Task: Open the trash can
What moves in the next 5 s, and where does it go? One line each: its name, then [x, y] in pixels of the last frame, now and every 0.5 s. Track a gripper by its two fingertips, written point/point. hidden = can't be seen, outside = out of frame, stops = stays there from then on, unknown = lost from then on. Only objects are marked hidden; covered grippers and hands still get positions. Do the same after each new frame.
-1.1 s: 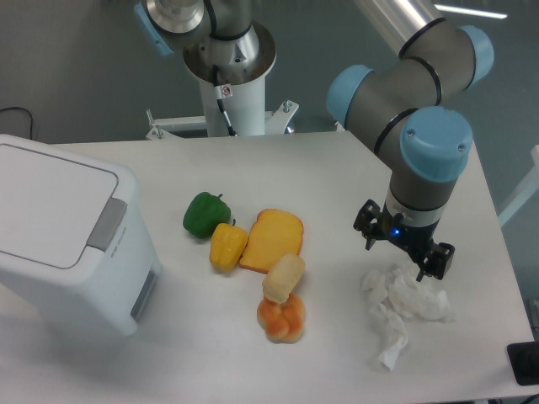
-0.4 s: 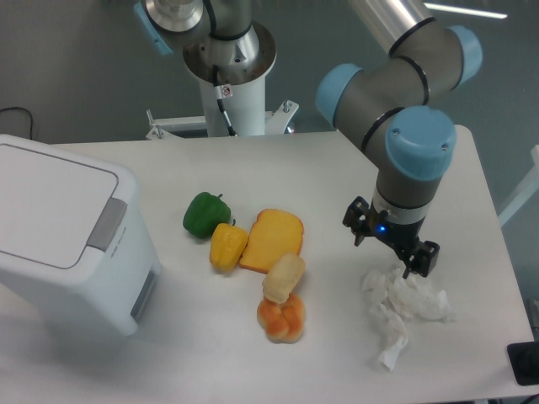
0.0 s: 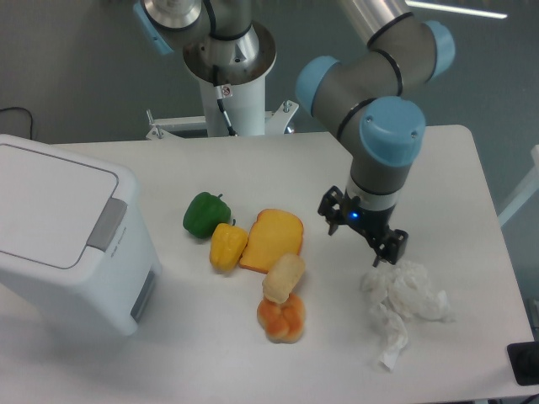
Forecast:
white trash can lid: [49, 205] [49, 205] [49, 205] [49, 205] [49, 205] [49, 205] [49, 205] [49, 205] [8, 142] [3, 160] [3, 163]
gripper: [378, 261]/[337, 232] [342, 250]/[300, 222] [281, 254]/[228, 232] [212, 240]/[152, 217] [199, 242]/[137, 222] [180, 247]/[118, 226] [176, 248]/[115, 227] [173, 249]/[112, 229] [174, 252]/[113, 231] [178, 249]/[115, 229] [263, 255]/[205, 236]

